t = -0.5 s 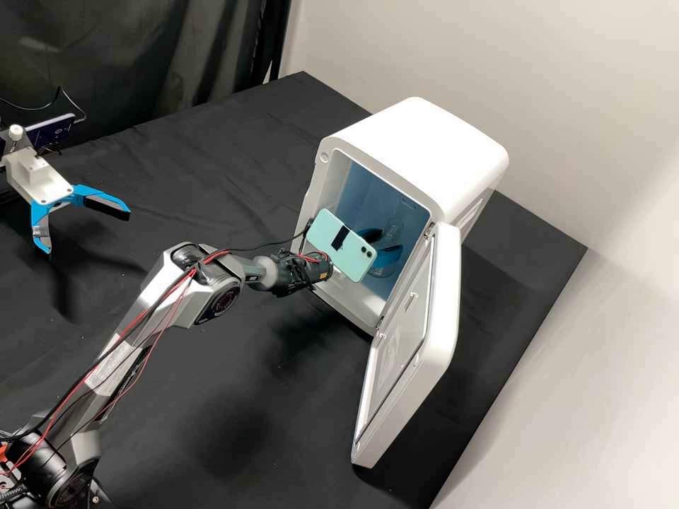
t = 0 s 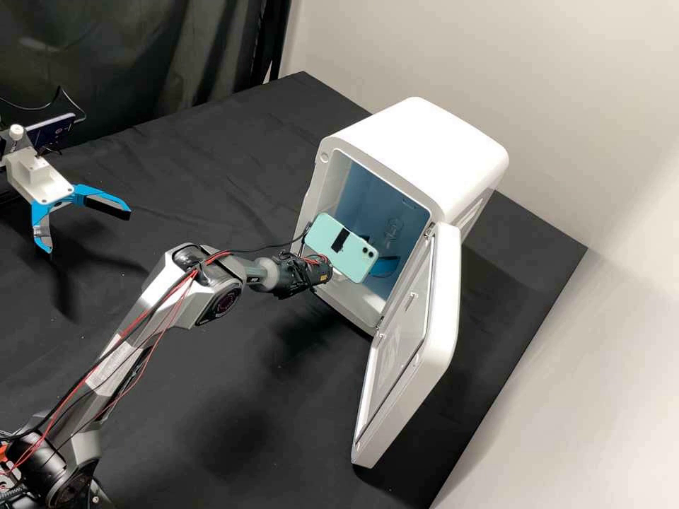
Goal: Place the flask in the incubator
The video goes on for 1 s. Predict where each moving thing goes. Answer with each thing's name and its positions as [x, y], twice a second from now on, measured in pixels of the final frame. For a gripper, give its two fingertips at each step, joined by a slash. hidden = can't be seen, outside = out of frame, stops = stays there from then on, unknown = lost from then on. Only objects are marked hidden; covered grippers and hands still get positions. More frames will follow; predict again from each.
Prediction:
right gripper: [375, 240]/[400, 259] [369, 243]/[401, 274] [369, 246]/[402, 281]

